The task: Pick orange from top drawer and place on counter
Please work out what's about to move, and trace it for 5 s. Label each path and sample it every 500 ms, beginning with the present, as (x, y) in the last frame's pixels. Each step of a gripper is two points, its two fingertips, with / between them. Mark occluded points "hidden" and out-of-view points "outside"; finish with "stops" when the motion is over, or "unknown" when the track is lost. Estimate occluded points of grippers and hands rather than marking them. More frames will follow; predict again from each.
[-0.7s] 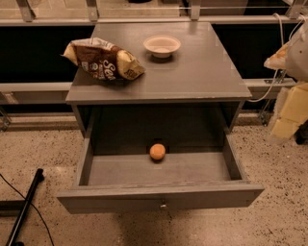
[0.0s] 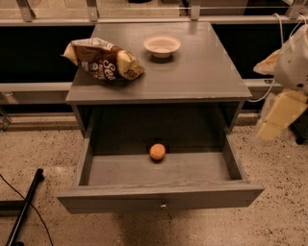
robot gripper: (254, 69)/(257, 142) (218, 104)/(217, 170) (204, 116)/(200, 179) (195, 122)/(191, 180) (184, 128)/(178, 181) (174, 131)/(168, 176) (161, 136)/(156, 162) (155, 139)/(150, 157) (156, 137)/(150, 161) (156, 138)/(150, 162) (155, 137)/(151, 154)

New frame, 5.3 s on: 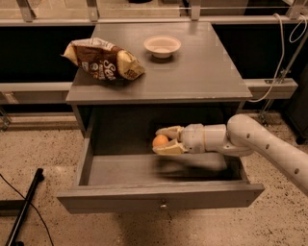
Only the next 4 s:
orange: (161, 143) (173, 121) (176, 105) (174, 90) (172, 76) (173, 76) (170, 77) stops
robot gripper: (156, 133)/(153, 149) (166, 110)/(165, 132) (168, 95)/(168, 114) (167, 83)/(165, 96) (167, 71)/(163, 78) (167, 71)/(164, 79) (173, 66)/(164, 82) (181, 58)/(167, 83) (189, 49)/(176, 77)

